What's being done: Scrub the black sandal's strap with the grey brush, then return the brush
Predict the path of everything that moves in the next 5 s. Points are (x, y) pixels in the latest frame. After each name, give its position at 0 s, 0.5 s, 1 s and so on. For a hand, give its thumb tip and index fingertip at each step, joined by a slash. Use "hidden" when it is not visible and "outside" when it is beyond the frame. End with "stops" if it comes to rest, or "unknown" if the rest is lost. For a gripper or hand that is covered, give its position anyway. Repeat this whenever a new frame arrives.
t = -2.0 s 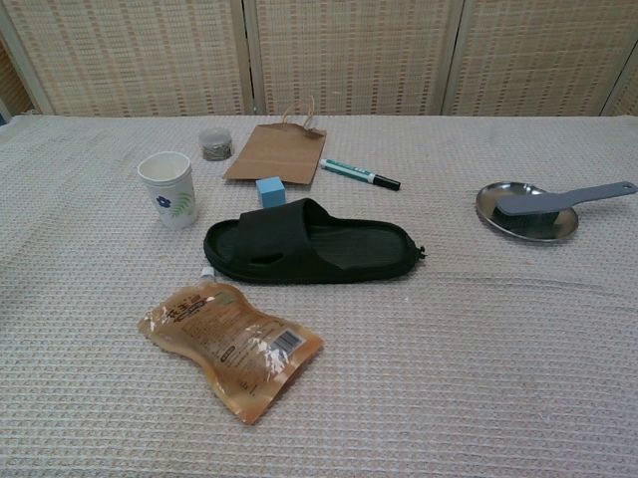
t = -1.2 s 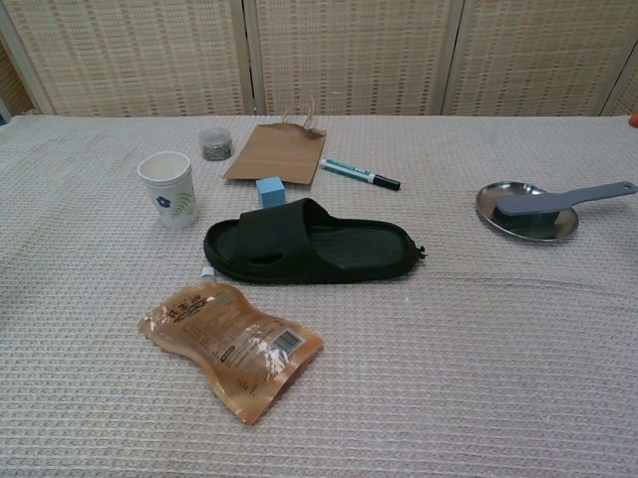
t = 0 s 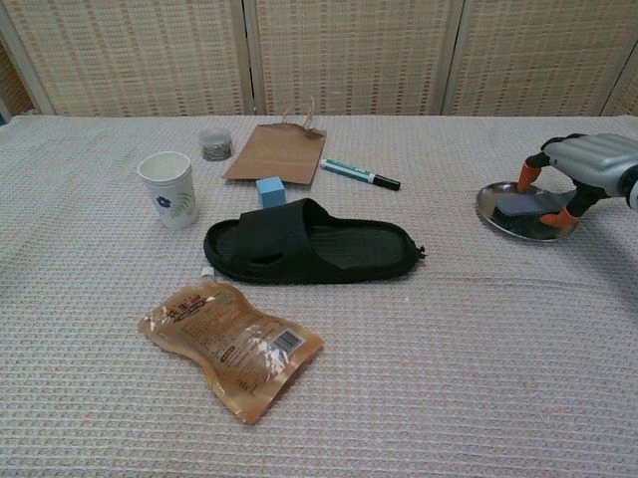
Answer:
grey brush: (556, 204) (561, 207) (556, 206) (521, 197) (497, 175) (488, 173) (487, 173) (473, 186) (459, 194) (439, 202) (424, 207)
left robot hand: outside outside outside (0, 294)/(59, 194) (65, 291)/(136, 201) (158, 280)/(219, 201) (205, 289)/(263, 218) (213, 298)/(268, 231) (216, 306)/(267, 245) (216, 308)/(266, 248) (214, 309)/(263, 250)
right robot hand: (542, 219)/(522, 190) (545, 221)/(531, 196) (541, 220)/(529, 196) (506, 212)/(491, 188) (483, 190)/(469, 164) (474, 188)/(459, 162) (474, 187)/(458, 162) (461, 202)/(445, 177) (450, 211)/(433, 185) (435, 216)/(418, 192) (424, 221)/(407, 197)

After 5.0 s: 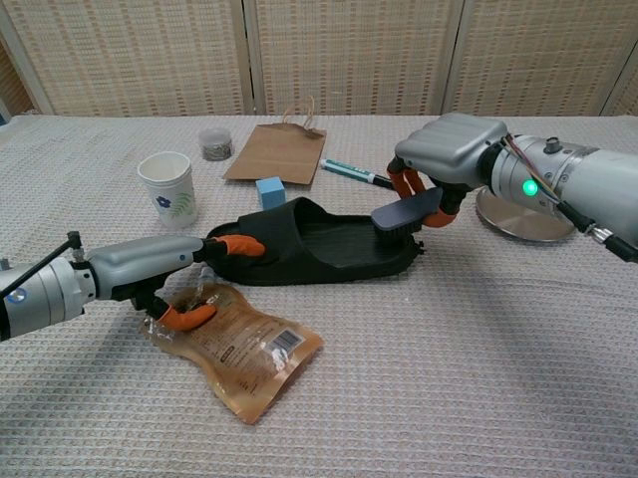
grey brush: (424, 207) (398, 237) (439, 215) (400, 216) (421, 213) (409, 224) (435, 218) (430, 222) (454, 194) (557, 166) (585, 195)
left robot hand: (214, 309)/(263, 250) (209, 311)/(258, 251) (210, 313)/(259, 254) (210, 312)/(259, 254) (211, 311)/(261, 256) (211, 311)/(260, 256) (212, 311)/(263, 257) (212, 311)/(263, 258) (211, 311)/(262, 256) (228, 278)/(278, 206) (187, 286)/(243, 204)
right robot hand: (424, 221)/(407, 197) (399, 251)/(381, 228) (431, 233)/(409, 206) (399, 234)/(374, 208) (425, 229)/(397, 206) (415, 239)/(388, 215) (445, 231)/(416, 209) (442, 233)/(412, 212) (465, 207)/(435, 184) (553, 184)/(529, 153) (579, 212)/(559, 182)

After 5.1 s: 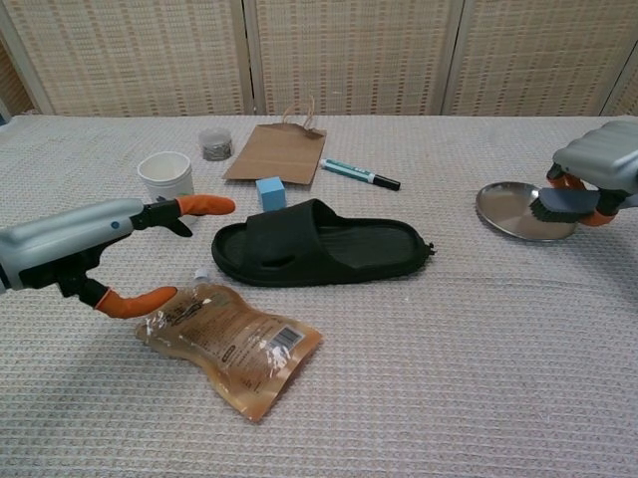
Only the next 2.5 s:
grey brush: (586, 203) (545, 200) (552, 199) (560, 217) stops
left robot hand: (175, 290)/(233, 206) (171, 294)/(230, 211) (173, 292)/(229, 213) (157, 291)/(215, 212) (104, 270)/(163, 189) outside
right robot hand: (580, 220)/(561, 190) (542, 214)/(519, 186) (554, 205)/(509, 174) (569, 212)/(520, 163) (582, 201)/(533, 122) outside

